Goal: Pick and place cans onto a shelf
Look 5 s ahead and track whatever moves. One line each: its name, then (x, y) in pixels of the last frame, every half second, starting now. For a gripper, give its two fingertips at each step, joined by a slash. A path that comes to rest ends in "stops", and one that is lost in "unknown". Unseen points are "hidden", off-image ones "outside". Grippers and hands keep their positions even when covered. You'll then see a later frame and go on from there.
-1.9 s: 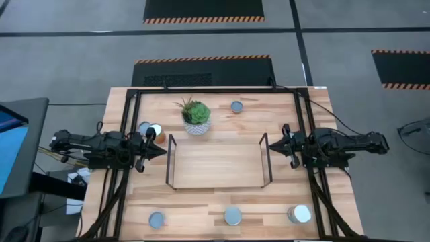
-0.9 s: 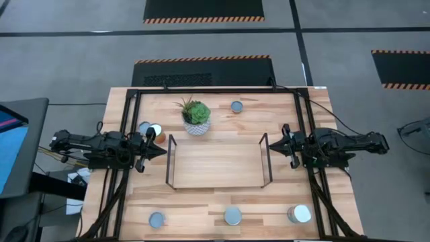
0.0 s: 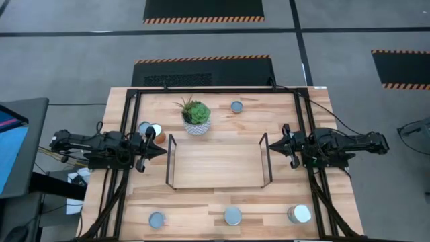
robot's left gripper: (167, 152)/(167, 152) (167, 152)/(167, 152) (155, 128)/(155, 128) (144, 108)/(144, 108) (156, 106)/(156, 106) (154, 120)/(154, 120) (155, 127)/(155, 127) (157, 133)/(157, 134) (153, 134)/(154, 138) stops
robot's right gripper: (269, 148)/(269, 145) (269, 148)/(269, 145) (278, 140)/(278, 137) (281, 115)/(283, 112) (277, 118)/(278, 116) (273, 125)/(274, 123) (273, 125)/(274, 123) (273, 124)/(274, 122) (271, 129)/(272, 126) stops

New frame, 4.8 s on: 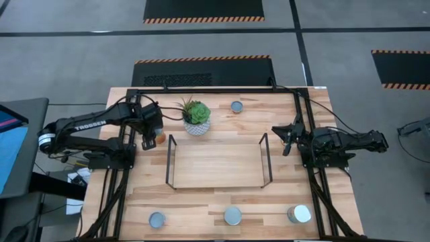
orange can with silver lid: (157, 133) (158, 133) (159, 131) (165, 122) (170, 114) hidden hidden hidden hidden hidden hidden
robot's left gripper: (154, 131)/(155, 136) (155, 133)/(156, 138) (156, 136)/(156, 136) (155, 125)/(155, 125) (170, 116)/(170, 116) (183, 136)/(183, 136) (187, 148)/(187, 148) (185, 152)/(185, 152) (186, 154)/(186, 154) (186, 154)/(186, 156) (184, 164)/(184, 167)

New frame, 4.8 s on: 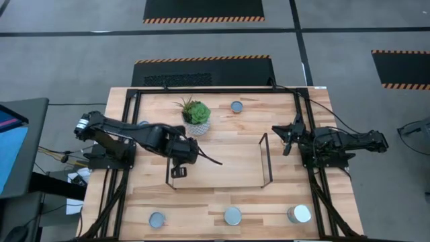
red can with blue-grey lid: (146, 129) (146, 129) (146, 129) (146, 129) (146, 129) (146, 129) (146, 129) (146, 131) (146, 140) (148, 151) (148, 156)
robot's left gripper: (187, 153)/(187, 156) (163, 175)/(163, 179) (155, 156)/(156, 159) (145, 125)/(145, 126) (145, 119)/(145, 119) (143, 125)/(143, 125) (145, 127)/(145, 127) (145, 128)/(145, 128) (146, 145)/(146, 145) (146, 155)/(146, 155) (148, 156)/(148, 156)
robot's right gripper: (272, 128)/(272, 126) (285, 154)/(284, 151) (278, 156)/(276, 153) (263, 153)/(262, 150) (261, 154)/(261, 150) (262, 156)/(261, 153) (265, 164)/(264, 160) (268, 169)/(267, 166) (269, 172)/(268, 169) (269, 172)/(268, 169) (269, 180)/(268, 177)

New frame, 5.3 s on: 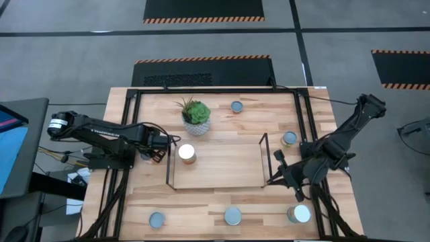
robot's left gripper: (148, 150)/(148, 150) (144, 141)/(144, 141) (145, 160)/(145, 160) (148, 151)/(148, 151) (145, 159)/(145, 159) (144, 160)/(145, 161) (146, 157)/(147, 163) (148, 158)/(148, 164) (147, 165)/(147, 165) (148, 169)/(148, 169) (137, 174)/(137, 174)

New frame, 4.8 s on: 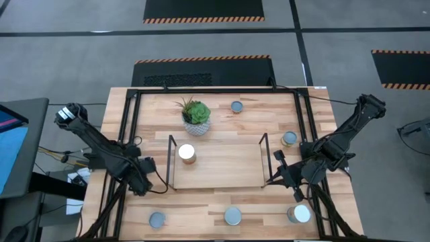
red can with blue-grey lid: hidden hidden hidden (193, 145) hidden hidden hidden (222, 153) stops
robot's left gripper: (143, 172)/(143, 172) (136, 173)/(136, 173) (156, 160)/(156, 160) (207, 146)/(207, 146) (220, 150)/(220, 150) (221, 152)/(221, 152) (221, 155)/(221, 156) (222, 154)/(222, 157) (202, 168)/(201, 171) (170, 164)/(170, 167) (166, 154)/(166, 157)
robot's right gripper: (268, 185)/(266, 182) (268, 185)/(266, 182) (268, 185)/(267, 182) (269, 185)/(268, 182) (276, 191)/(274, 189) (276, 192)/(275, 189) (277, 191)/(275, 188) (277, 191)/(275, 188) (291, 206)/(289, 203) (300, 211)/(300, 210) (298, 209)/(298, 206)

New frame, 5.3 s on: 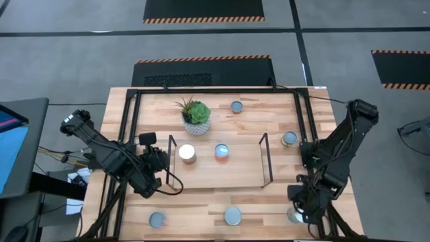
tall pale-labelled can: (299, 214) (296, 211) (291, 204) (288, 200) (288, 200) (288, 200) (287, 200) (283, 200) (268, 198) (253, 195) (244, 193)
robot's right gripper: (298, 210)/(298, 207) (302, 210)/(301, 207) (287, 202)/(287, 199) (289, 209)/(289, 206) (300, 187)/(301, 184) (290, 193)/(293, 183) (289, 195)/(290, 185) (286, 199)/(286, 196) (283, 202)/(283, 202) (269, 204)/(269, 204) (231, 170)/(231, 170)

